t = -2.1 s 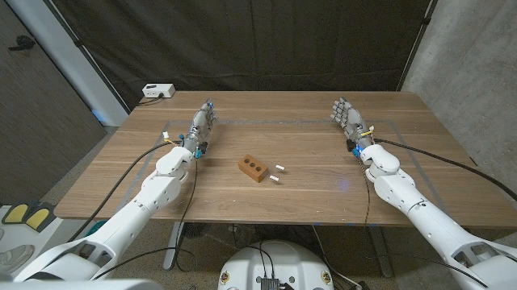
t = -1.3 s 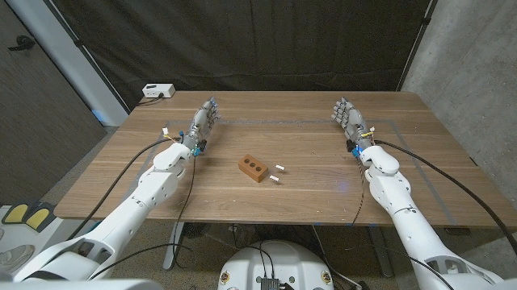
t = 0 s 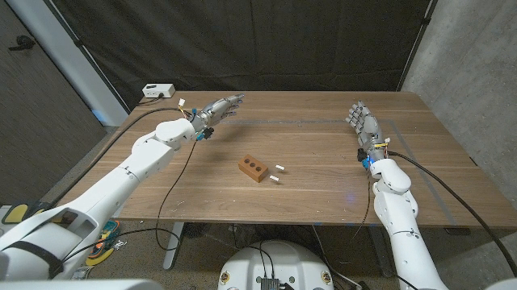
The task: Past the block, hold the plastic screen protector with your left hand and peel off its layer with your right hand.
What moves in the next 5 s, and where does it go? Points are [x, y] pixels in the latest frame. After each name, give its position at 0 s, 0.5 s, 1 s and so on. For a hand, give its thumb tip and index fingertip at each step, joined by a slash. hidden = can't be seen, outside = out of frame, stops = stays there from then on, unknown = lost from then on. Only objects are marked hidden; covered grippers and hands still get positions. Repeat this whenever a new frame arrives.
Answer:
left robot hand: [237, 103]/[244, 95] [245, 103]/[252, 99] [254, 105]/[261, 104] [260, 108]/[268, 110] [265, 113]/[273, 117] [270, 118]/[278, 124] [274, 123]/[281, 132] [277, 129]/[281, 139] [280, 134]/[282, 145] [283, 143]/[283, 151] [285, 157]/[282, 158]
right robot hand: [358, 109]/[359, 101] [360, 110]/[361, 103] [362, 111]/[363, 103] [363, 111]/[363, 104] [365, 112]/[363, 104] [367, 113]/[363, 105] [369, 114]/[363, 105] [371, 116]/[365, 107] [373, 118]/[366, 109] stops

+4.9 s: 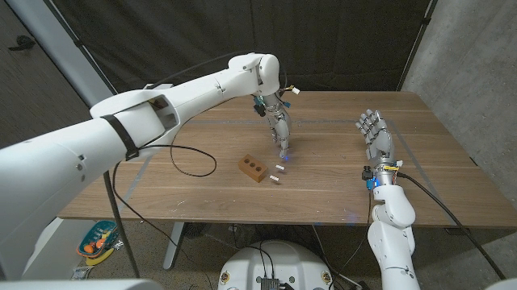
clear plastic screen protector with white tabs: [259, 167] [259, 167] [259, 167] [259, 167] [259, 167] [259, 167] [259, 167] [257, 166] [254, 164] [259, 164] [269, 154]
left robot hand: [285, 156]/[282, 157] [286, 159]/[281, 163] [284, 160]/[280, 167] [284, 161]/[279, 168] [283, 164]/[279, 169] [281, 168]/[280, 169] [279, 169]/[278, 168] [277, 171]/[274, 170] [272, 170]/[267, 170] [272, 170]/[271, 168] [283, 154]/[287, 157]
right robot hand: [374, 119]/[368, 110] [375, 119]/[369, 110] [376, 120]/[370, 111] [378, 121]/[372, 112] [380, 121]/[373, 112] [381, 122]/[375, 112] [381, 122]/[375, 113] [383, 122]/[377, 113] stops

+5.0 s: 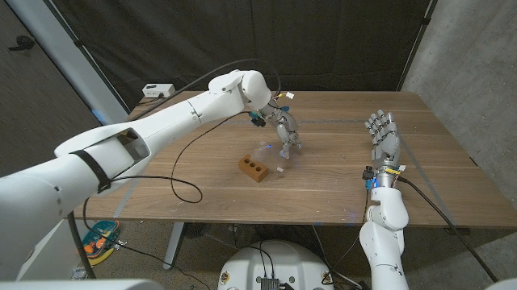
clear plastic screen protector with white tabs: [269, 154] [278, 140] [286, 126] [293, 117] [298, 114] [303, 112] [306, 110] [309, 110] stops
left robot hand: [283, 154]/[287, 157] [288, 133]/[290, 134] [293, 113]/[294, 112] [297, 100]/[297, 97] [300, 98]/[301, 95] [303, 96]/[305, 92] [306, 94]/[308, 90] [309, 93]/[312, 89] [312, 91]/[315, 87] stops
right robot hand: [386, 120]/[380, 110] [381, 117]/[375, 109] [376, 114]/[371, 107] [371, 112]/[366, 106] [365, 111]/[360, 106] [359, 110]/[354, 105] [354, 109]/[350, 104] [352, 106]/[347, 100] [350, 104]/[345, 97] [345, 102]/[340, 96] [340, 101]/[335, 95]

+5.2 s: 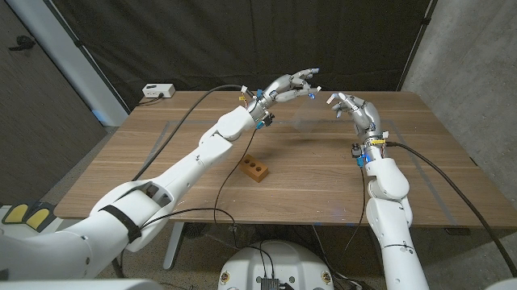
clear plastic screen protector with white tabs: [311, 111] [310, 112] [310, 113] [311, 113] [311, 113] [310, 113] [305, 111] [303, 110] stops
right robot hand: [338, 100]/[333, 95] [337, 99]/[331, 94] [335, 98]/[331, 95] [335, 98]/[333, 95] [334, 97]/[332, 95] [332, 96]/[331, 94] [324, 97]/[323, 94] [319, 96]/[320, 93] [316, 98]/[319, 96] [308, 103]/[312, 101] [299, 102]/[305, 100]

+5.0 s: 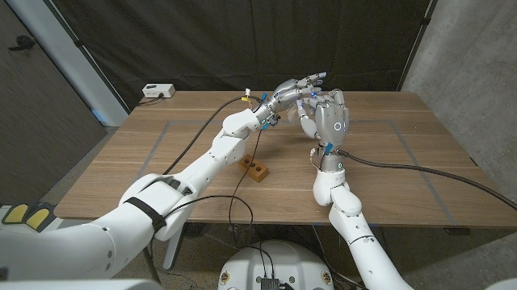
clear plastic screen protector with white tabs: [302, 106] [302, 106] [303, 106] [305, 104] [310, 100] [314, 97] [313, 95] [311, 94] [310, 94] [311, 95] [313, 97]
right robot hand: [299, 102]/[305, 100] [299, 101]/[305, 99] [314, 97]/[319, 95] [327, 93]/[331, 93] [330, 91]/[331, 90] [331, 87]/[330, 86] [330, 84]/[328, 83] [326, 83]/[325, 81] stops

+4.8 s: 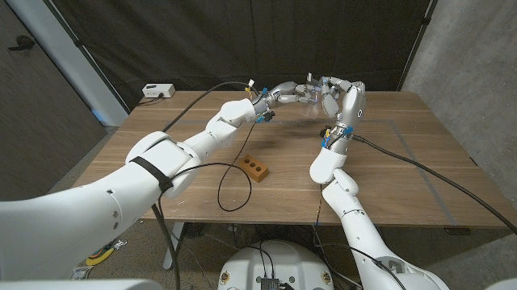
right robot hand: [325, 81]/[324, 79] [324, 81]/[323, 78] [326, 79]/[329, 75] [331, 78]/[337, 75] [336, 79]/[339, 76] [339, 80]/[339, 77] [339, 80]/[338, 78] [339, 80]/[337, 79] [334, 82]/[332, 79] [329, 84]/[326, 79] [324, 85]/[321, 80]

